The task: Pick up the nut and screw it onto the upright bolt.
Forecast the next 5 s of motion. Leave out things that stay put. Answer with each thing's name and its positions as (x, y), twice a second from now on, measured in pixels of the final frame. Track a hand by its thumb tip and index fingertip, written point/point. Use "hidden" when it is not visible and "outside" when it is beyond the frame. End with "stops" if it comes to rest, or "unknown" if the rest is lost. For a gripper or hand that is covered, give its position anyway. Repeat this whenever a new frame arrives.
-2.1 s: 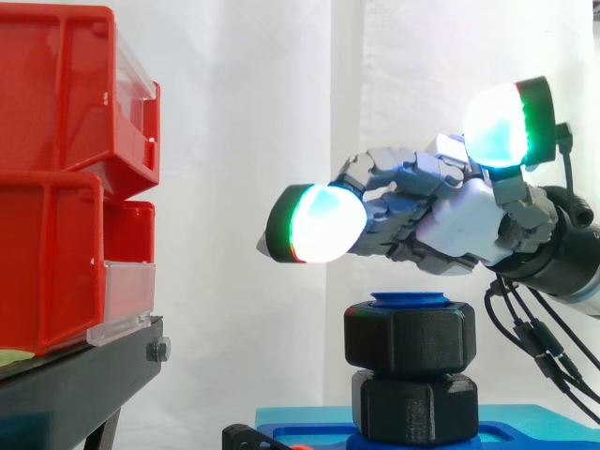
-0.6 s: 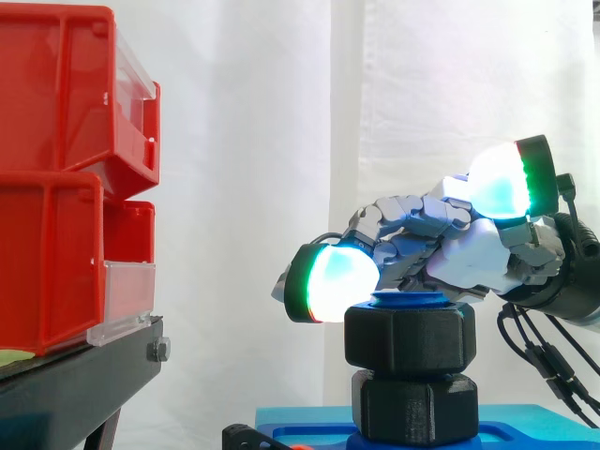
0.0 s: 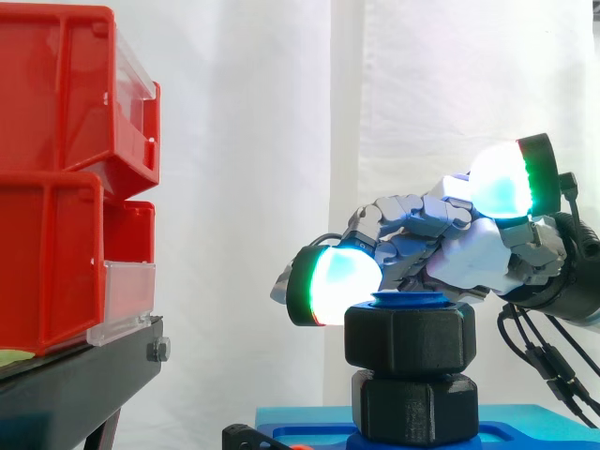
robot hand with glowing fingertips: (492, 179)/(348, 291) (497, 181)/(364, 295) (498, 183)/(409, 292) (499, 177)/(434, 278) (498, 137)/(385, 223) (497, 98)/(336, 169) (491, 137)/(325, 213) (485, 177)/(315, 257) (484, 201)/(311, 284) (485, 212)/(313, 298) (488, 215)/(323, 302)

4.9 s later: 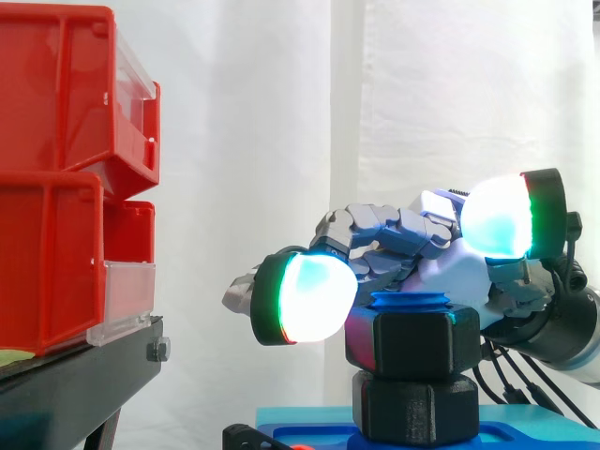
robot hand with glowing fingertips: (487, 215)/(320, 303) (492, 218)/(337, 300) (501, 233)/(365, 310) (508, 246)/(417, 324) (502, 224)/(391, 307) (500, 213)/(362, 300) (497, 202)/(334, 294) (496, 201)/(319, 296) (498, 215)/(323, 311) (500, 223)/(338, 320) (503, 222)/(367, 321)

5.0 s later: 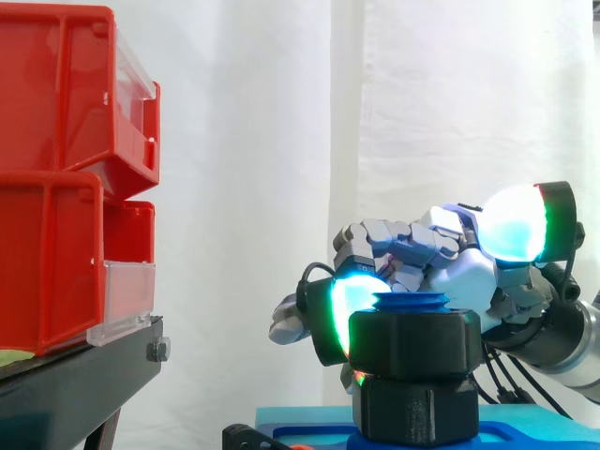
robot hand with glowing fingertips: (503, 222)/(367, 321) (503, 226)/(400, 325) (502, 189)/(374, 281) (505, 196)/(356, 280) (509, 217)/(342, 292) (510, 226)/(338, 302) (508, 238)/(340, 311) (507, 244)/(351, 316) (507, 245)/(373, 322) (506, 235)/(377, 312) (502, 204)/(348, 272)

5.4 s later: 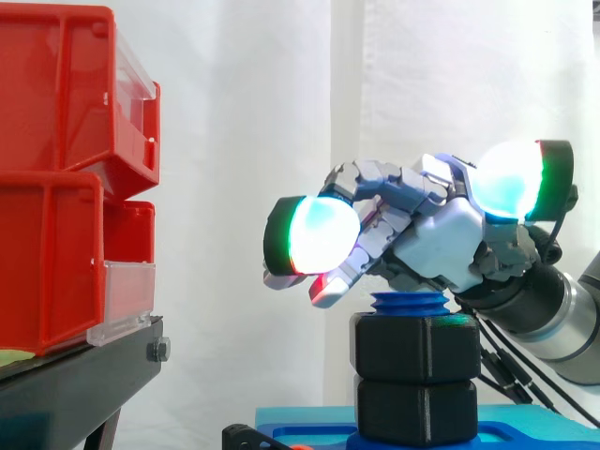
robot hand with glowing fingertips: (499, 179)/(325, 241) (501, 199)/(330, 265) (503, 219)/(334, 288) (505, 238)/(343, 310) (506, 249)/(370, 325) (506, 255)/(375, 330) (508, 243)/(355, 310) (517, 229)/(326, 291) (523, 238)/(316, 312) (523, 246)/(320, 325) (522, 252)/(326, 333)

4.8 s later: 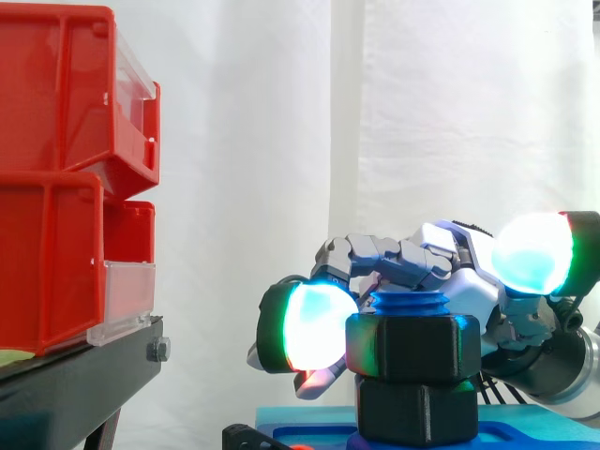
robot hand with glowing fingertips: (523, 251)/(322, 332) (521, 252)/(332, 334) (520, 253)/(339, 336) (519, 253)/(344, 337) (517, 252)/(348, 338) (517, 253)/(351, 340) (515, 256)/(352, 340) (512, 267)/(352, 341) (518, 283)/(353, 342) (526, 292)/(356, 345) (528, 301)/(356, 346)

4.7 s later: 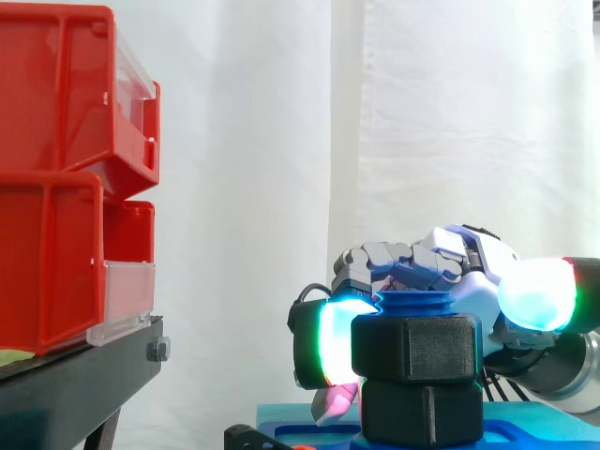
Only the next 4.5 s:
robot hand with glowing fingertips: (528, 293)/(356, 346) (528, 306)/(356, 347) (528, 308)/(357, 348) (531, 317)/(357, 352) (533, 329)/(356, 355) (534, 334)/(356, 354) (533, 320)/(359, 345) (532, 276)/(362, 313) (539, 229)/(366, 261) (556, 143)/(383, 182)

